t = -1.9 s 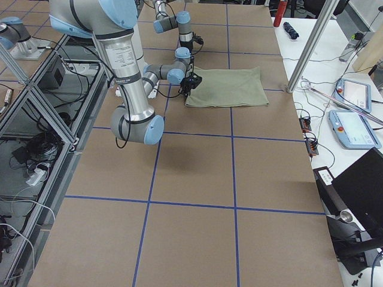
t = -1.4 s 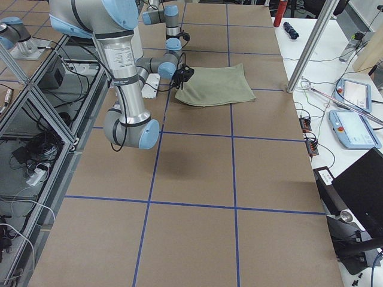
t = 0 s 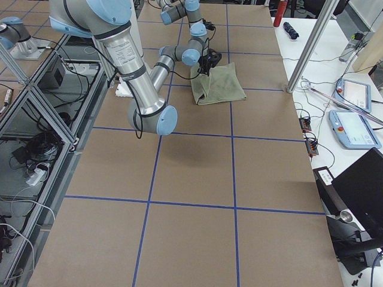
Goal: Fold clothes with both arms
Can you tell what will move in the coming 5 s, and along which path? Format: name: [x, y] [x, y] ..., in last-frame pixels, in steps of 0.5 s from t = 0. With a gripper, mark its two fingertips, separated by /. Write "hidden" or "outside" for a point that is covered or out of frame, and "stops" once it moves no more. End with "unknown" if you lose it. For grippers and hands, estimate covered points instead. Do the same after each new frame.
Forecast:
robot's left gripper: [206, 58]/[207, 58] [217, 59]/[218, 59] [231, 57]/[235, 59] [239, 44]/[247, 49] [239, 36]/[243, 42] [238, 35]/[243, 41] [238, 35]/[243, 40] [237, 35]/[242, 40] [237, 35]/[242, 41] [237, 28]/[239, 34] [241, 4]/[238, 11]
robot's right gripper: [213, 74]/[213, 74] [229, 78]/[229, 78] [237, 79]/[234, 83] [243, 71]/[235, 81] [226, 67]/[222, 77] [222, 75]/[222, 84] [226, 81]/[227, 90] [237, 87]/[237, 96] [247, 91]/[248, 99] [254, 97]/[258, 108] [255, 135]/[263, 149]

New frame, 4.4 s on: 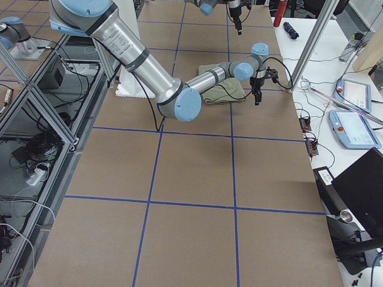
robot's left gripper: [237, 30]/[239, 36] [240, 7]/[238, 13] outside outside outside/[220, 1] outside/[216, 2] stops
robot's right gripper: [254, 95]/[257, 105] [256, 130]/[263, 143] [241, 171]/[247, 190] [228, 188]/[233, 208] [226, 179]/[228, 201] [215, 175]/[214, 197] [212, 182]/[210, 204] [214, 183]/[212, 205] stops

